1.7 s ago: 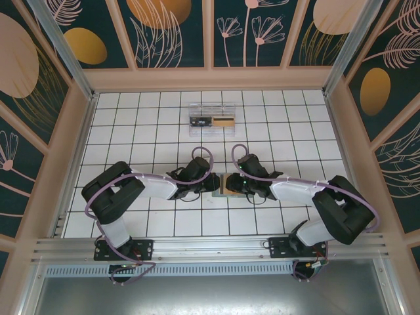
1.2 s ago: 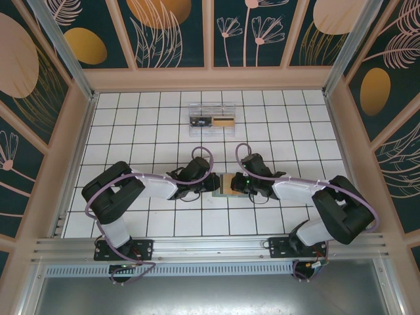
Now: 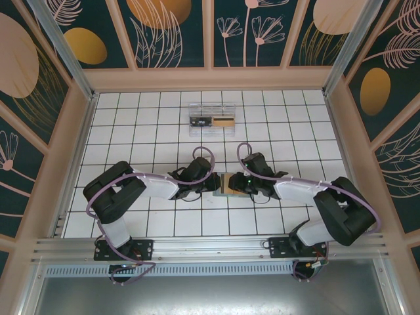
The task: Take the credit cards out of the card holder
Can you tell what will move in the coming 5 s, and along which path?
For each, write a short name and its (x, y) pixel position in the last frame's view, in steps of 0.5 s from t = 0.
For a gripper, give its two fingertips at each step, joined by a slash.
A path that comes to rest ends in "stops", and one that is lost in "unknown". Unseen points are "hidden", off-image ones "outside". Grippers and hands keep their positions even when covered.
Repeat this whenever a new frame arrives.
teal card holder: (233, 184) (233, 184) (233, 184) (233, 184) (233, 184) (233, 184) (228, 185) (224, 186) stops
gold credit card: (241, 184) (241, 184) (241, 184) (241, 184) (241, 184) (241, 184) (236, 184) (232, 184) stops
gold card with black stripe: (226, 184) (226, 184) (226, 184) (226, 183) (226, 183) (226, 183) (222, 184) (218, 185) stops
robot's left gripper: (218, 182)/(219, 182) (218, 182)/(219, 182) (218, 182)/(219, 182) (218, 182)/(219, 182) (218, 181)/(219, 181) (218, 181)/(219, 181) (209, 183)/(215, 183) (201, 186)/(204, 186) stops
robot's right gripper: (230, 184)/(235, 185) (229, 184)/(234, 185) (230, 184)/(234, 185) (229, 183)/(234, 184) (233, 184)/(233, 184) (236, 184)/(236, 184) (236, 183)/(236, 183) (225, 180)/(228, 181) (221, 185)/(226, 186) stops

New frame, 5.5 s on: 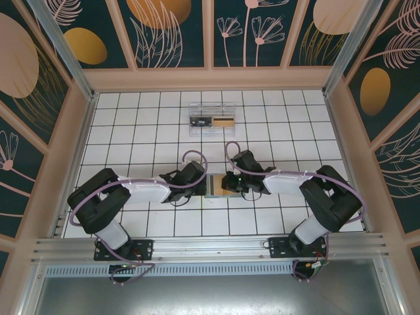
robot's left gripper: (202, 186)/(204, 186) (203, 185)/(204, 185) (201, 185)/(204, 185) (215, 177)/(219, 177) (221, 182)/(225, 181) (221, 184)/(226, 183) (221, 184)/(225, 183) (222, 184)/(223, 184) stops
robot's right gripper: (223, 185)/(223, 185) (226, 184)/(226, 184) (230, 180)/(232, 180) (239, 182)/(239, 182) (239, 182)/(239, 182) (237, 182)/(237, 182) stops

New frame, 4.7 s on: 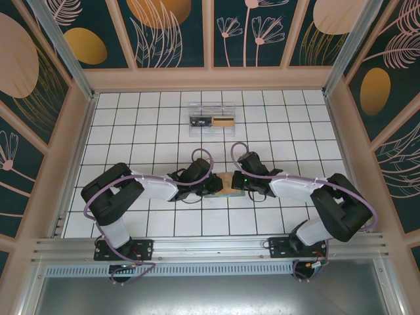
gold credit card: (228, 183) (228, 183) (228, 183) (228, 183) (228, 183) (228, 183) (225, 183) stops

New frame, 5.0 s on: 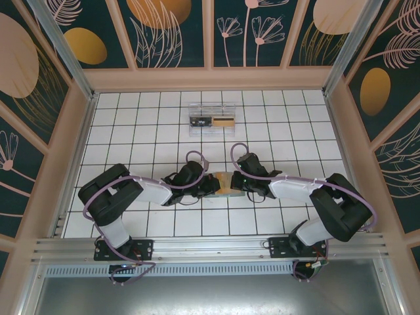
gold credit card: (223, 183) (217, 183) (209, 182) (202, 165) (201, 145) hidden hidden hidden hidden hidden hidden
robot's left gripper: (220, 186)/(220, 186) (215, 185)/(216, 185) (207, 186)/(207, 185) (201, 170)/(201, 170) (202, 145)/(202, 145) (218, 130)/(218, 130) (222, 129)/(222, 130) (219, 124)/(219, 124) (219, 122)/(220, 126) (219, 116)/(220, 122) (219, 109)/(220, 119)
robot's right gripper: (235, 181)/(235, 181) (235, 181)/(235, 181) (235, 181)/(235, 181) (236, 174)/(242, 175) (251, 164)/(269, 167) (262, 169)/(278, 172) (261, 170)/(278, 173) (261, 172)/(278, 174) stops

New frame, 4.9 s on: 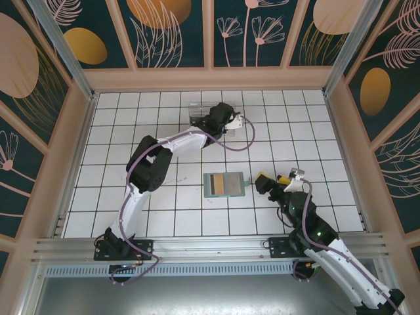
robot's left gripper: (219, 110)/(220, 120) (215, 104)/(220, 115) (180, 111)/(205, 119) (174, 151)/(195, 151) (184, 167)/(200, 164) (199, 177)/(204, 175) (208, 182)/(210, 181) (213, 181)/(214, 181) stops
robot's right gripper: (260, 173)/(277, 176) (257, 175)/(275, 178) (243, 173)/(260, 174) (229, 182)/(233, 182) (232, 184)/(236, 185) (233, 181)/(238, 182) (224, 182)/(228, 183) stops

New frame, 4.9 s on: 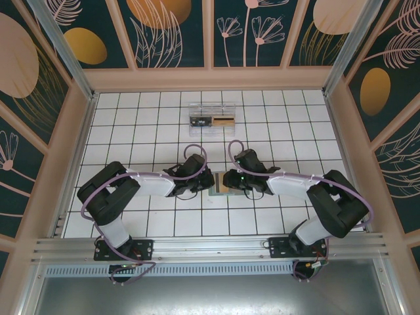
robot's right gripper: (225, 181)/(230, 182) (226, 181)/(230, 182) (228, 181)/(230, 182) (228, 182)/(230, 183) (231, 183)/(231, 183) (236, 180)/(236, 181) (233, 180)/(237, 182) stops

